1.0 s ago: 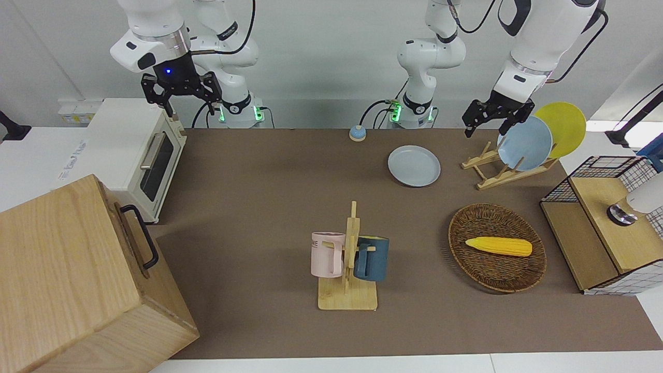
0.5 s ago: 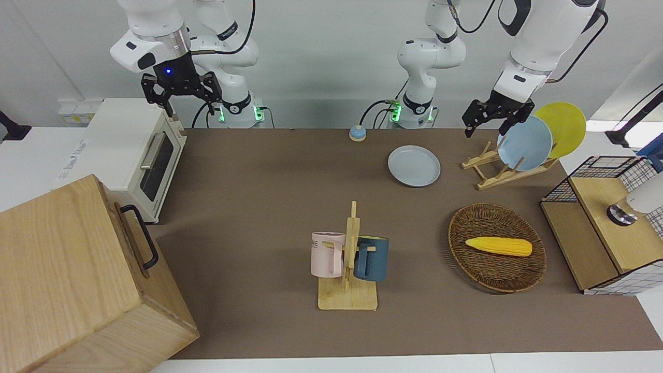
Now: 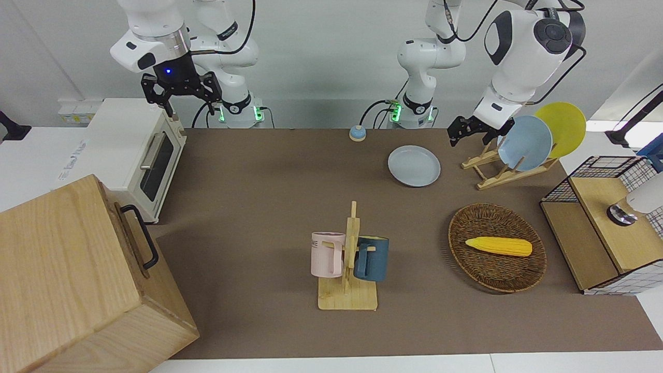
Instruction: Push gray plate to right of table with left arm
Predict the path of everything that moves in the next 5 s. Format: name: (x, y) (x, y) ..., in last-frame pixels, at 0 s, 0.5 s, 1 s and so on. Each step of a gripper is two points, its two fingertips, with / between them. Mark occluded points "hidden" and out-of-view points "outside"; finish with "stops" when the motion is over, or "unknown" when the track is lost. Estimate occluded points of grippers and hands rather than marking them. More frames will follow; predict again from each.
gray plate: (414, 166) (414, 166) (414, 166) (414, 166) (414, 166) (414, 166) (414, 166) (414, 166) (413, 168) (392, 169) (372, 170)
robot's left gripper: (453, 142)/(483, 141) (444, 142)/(472, 140) (435, 143)/(462, 141) (433, 155)/(457, 152) (431, 157)/(453, 155) (430, 158)/(450, 156) (431, 162)/(447, 161) (437, 162)/(438, 162) (434, 162)/(434, 162) (411, 163)/(412, 163) (383, 164)/(384, 164)

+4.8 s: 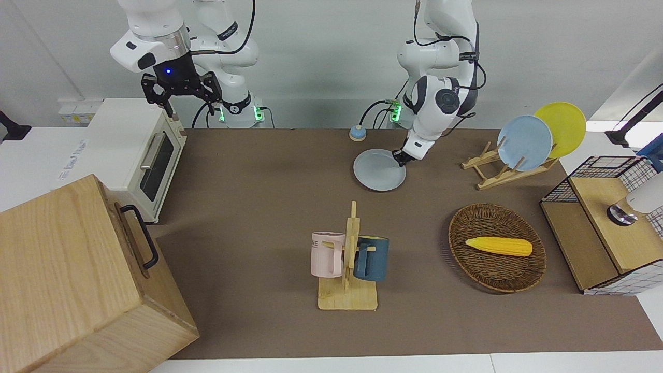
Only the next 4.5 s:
gray plate: (379, 170) (361, 169) (338, 170) (316, 170) (298, 171) (295, 171) (291, 172) stops
robot's left gripper: (394, 164)/(395, 164) (370, 163)/(371, 163) (352, 165)/(352, 165) (332, 165)/(333, 165) (319, 166)/(320, 166) (313, 166)/(314, 166) (307, 167)/(318, 166) (309, 166)/(331, 163) (348, 160)/(372, 158) (402, 153)/(430, 153)

